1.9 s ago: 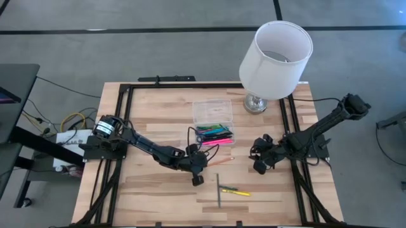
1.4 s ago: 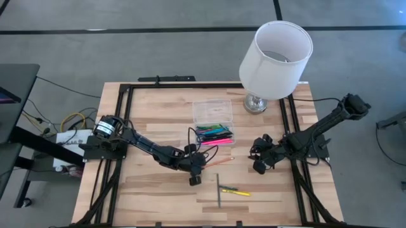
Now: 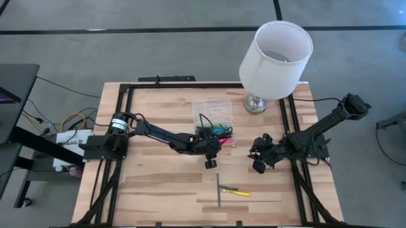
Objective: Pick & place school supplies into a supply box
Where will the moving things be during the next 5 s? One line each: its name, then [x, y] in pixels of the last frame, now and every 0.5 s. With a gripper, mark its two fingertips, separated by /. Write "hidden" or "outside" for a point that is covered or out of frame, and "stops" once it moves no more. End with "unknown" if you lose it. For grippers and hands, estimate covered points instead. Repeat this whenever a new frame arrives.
clear plastic supply box: [214, 123] [214, 121] [214, 120] [213, 123] [209, 125] [206, 127] stops
orange pencil: [219, 147] [220, 147] [221, 148] [222, 151] [222, 154] [221, 157] stops
robot's left gripper: [218, 147]/[219, 151] [217, 146]/[218, 151] [217, 148]/[218, 152] [216, 153]/[217, 158] [216, 161]/[216, 163] [216, 160]/[216, 162] [213, 162]/[214, 165] [210, 169]/[210, 172] [215, 159]/[215, 161] [217, 158]/[218, 162] [215, 161]/[216, 167]

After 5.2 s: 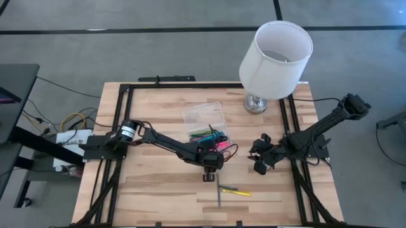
orange pencil: [221, 158] [222, 164] [224, 166] [226, 166] [230, 166] [233, 166] [233, 159] [227, 149] [216, 140] [209, 137] [208, 137]
robot's left gripper: [215, 163]/[215, 169] [213, 168]/[213, 171] [218, 165]/[218, 166] [221, 164]/[221, 165] [221, 163]/[221, 165] [229, 160]/[229, 164] [222, 135]/[224, 140] [203, 128]/[205, 133] [192, 131]/[196, 135] stops
robot's right gripper: [248, 157]/[249, 153] [246, 165]/[245, 160] [242, 171]/[241, 166] [240, 172]/[240, 167] [242, 168]/[242, 167] [244, 167]/[244, 167] [245, 163]/[245, 163] [239, 145]/[239, 145] [229, 137]/[229, 137] [226, 138]/[226, 137] [224, 141]/[224, 137]

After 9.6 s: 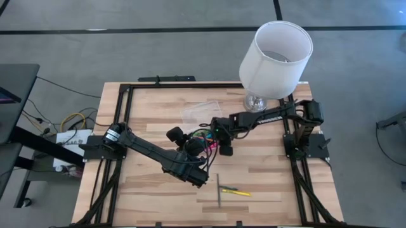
robot's left gripper: [191, 132]/[195, 137] [196, 136]/[199, 141] [221, 150]/[222, 156] [218, 155]/[217, 161] [213, 164]/[210, 169] [219, 175]/[216, 179] [220, 178]/[216, 182] [219, 180]/[215, 183] [210, 178]/[207, 182] [208, 179]/[206, 181] [205, 180]/[204, 181]
robot's right gripper: [219, 144]/[219, 140] [218, 137]/[218, 131] [231, 130]/[231, 124] [248, 137]/[249, 132] [243, 151]/[244, 146] [242, 165]/[244, 161] [250, 171]/[253, 168] stops

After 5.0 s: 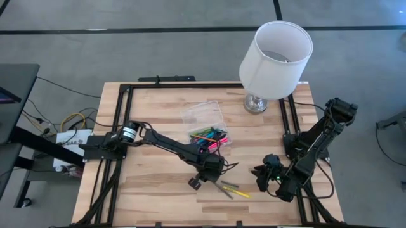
gray pen: [219, 187] [213, 185] [208, 182] [197, 175] [189, 170] [192, 166] [192, 166] [192, 166] [192, 167] [194, 168] [203, 160]
green crayon: [230, 184] [231, 180] [232, 176] [233, 173] [233, 170] stops
robot's left gripper: [205, 180]/[204, 181] [197, 179]/[197, 180] [193, 176]/[192, 176] [183, 171]/[182, 172] [178, 167]/[178, 168] [180, 162]/[179, 168] [191, 162]/[191, 169] [194, 165]/[194, 170] [191, 168]/[191, 170] [196, 168]/[195, 169] [208, 163]/[208, 163]

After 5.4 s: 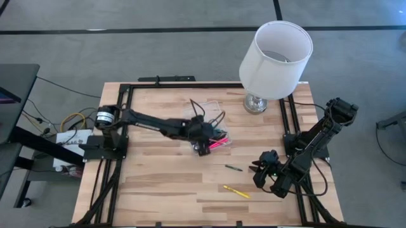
orange pencil: [206, 139] [206, 139] [206, 139] [207, 142] [208, 146] stops
robot's left gripper: [211, 137]/[211, 138] [209, 133]/[209, 134] [206, 136]/[206, 140] [206, 140]/[206, 145] [206, 142]/[207, 146] [204, 138]/[205, 142] [210, 136]/[210, 141] [203, 135]/[204, 141] [199, 137]/[201, 143] stops
robot's right gripper: [250, 167]/[252, 163] [249, 167]/[251, 164] [245, 164]/[248, 161] [245, 165]/[247, 161] [245, 165]/[247, 162] [245, 166]/[247, 162] [241, 168]/[242, 164] [233, 168]/[234, 163] [233, 171]/[234, 166] [235, 167]/[235, 167] [233, 167]/[233, 167]

